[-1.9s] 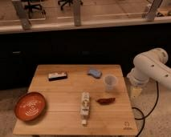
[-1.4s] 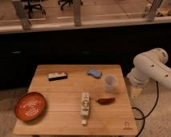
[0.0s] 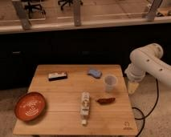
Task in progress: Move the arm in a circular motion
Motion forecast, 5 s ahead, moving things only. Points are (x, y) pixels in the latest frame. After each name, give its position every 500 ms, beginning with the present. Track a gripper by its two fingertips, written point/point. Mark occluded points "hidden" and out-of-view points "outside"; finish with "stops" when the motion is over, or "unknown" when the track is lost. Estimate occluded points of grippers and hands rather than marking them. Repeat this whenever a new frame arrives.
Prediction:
robot's right gripper: (129, 94)/(124, 76) (127, 91)/(123, 73) (125, 88)/(121, 71) (121, 88)/(116, 71) (114, 86)/(109, 69) (108, 86)/(102, 70) (106, 88)/(99, 72) (105, 89)/(97, 73) (104, 89)/(96, 73) (104, 90)/(94, 74) (103, 90)/(93, 75)

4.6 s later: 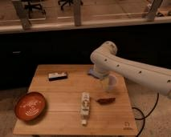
robot's right gripper: (104, 90)/(94, 74) (103, 90)/(93, 75) (103, 90)/(92, 76) (103, 91)/(91, 77) (104, 90)/(91, 77) (104, 90)/(91, 77) (104, 90)/(90, 78) (104, 90)/(90, 78) (104, 90)/(89, 79) stops

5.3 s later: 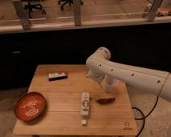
robot's right gripper: (103, 90)/(87, 80) (102, 90)/(86, 82) (101, 90)/(85, 83) (100, 89)/(83, 83) (99, 88)/(82, 82) (98, 87)/(81, 82) (98, 86)/(81, 81) (99, 85)/(83, 81) (99, 85)/(83, 80) (100, 84)/(84, 80) (101, 84)/(84, 80)

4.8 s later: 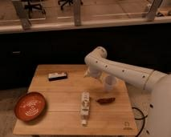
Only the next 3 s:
robot's right gripper: (101, 84)/(84, 80) (101, 84)/(85, 80) (102, 84)/(86, 79) (104, 84)/(87, 79) (104, 84)/(87, 80) (104, 85)/(87, 81) (104, 85)/(86, 82)

